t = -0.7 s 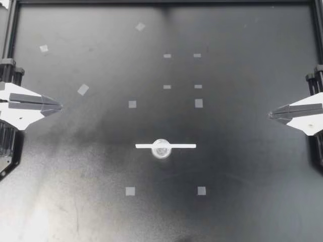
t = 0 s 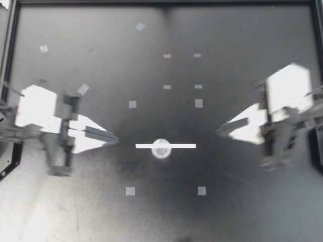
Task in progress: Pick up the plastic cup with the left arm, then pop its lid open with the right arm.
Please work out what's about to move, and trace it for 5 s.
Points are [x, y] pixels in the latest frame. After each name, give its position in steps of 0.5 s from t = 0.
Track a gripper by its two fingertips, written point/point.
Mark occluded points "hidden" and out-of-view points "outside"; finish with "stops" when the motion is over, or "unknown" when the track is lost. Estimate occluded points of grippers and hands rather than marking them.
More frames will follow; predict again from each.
clear plastic cup: [161, 149] [161, 149] [161, 149] [161, 149] [161, 149] [161, 151] [163, 150] [166, 142] [164, 127] [161, 124] [158, 131]
clear plastic lid: [161, 149] [161, 149] [161, 149] [161, 149] [162, 149] [166, 151] [168, 151] [170, 143] [165, 127] [162, 123] [146, 130]
robot's left gripper: [109, 138]/[109, 138] [132, 145]/[132, 155] [144, 144]/[144, 164] [149, 144]/[150, 164] [152, 140]/[153, 161] [156, 142]/[157, 161] [158, 145]/[158, 158] [160, 134]/[160, 145] [151, 116]/[152, 129] [157, 120]/[158, 132] [159, 129]/[159, 140]
robot's right gripper: [226, 128]/[226, 128] [184, 147]/[184, 147] [172, 151]/[172, 151] [169, 147]/[169, 147] [170, 148]/[170, 148] [171, 148]/[171, 148] [175, 145]/[175, 145] [200, 136]/[201, 134] [187, 124]/[183, 120] [180, 128]/[175, 123] [184, 127]/[173, 120]

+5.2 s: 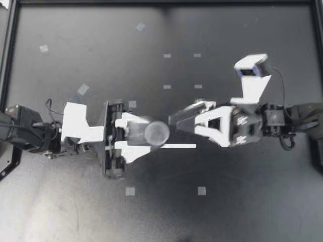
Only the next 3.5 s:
clear plastic lid: [136, 133] [21, 206] [2, 209] stops
robot's right gripper: [187, 126]/[174, 119] [197, 139]/[183, 112] [211, 144]/[203, 106] [210, 145]/[201, 108] stops

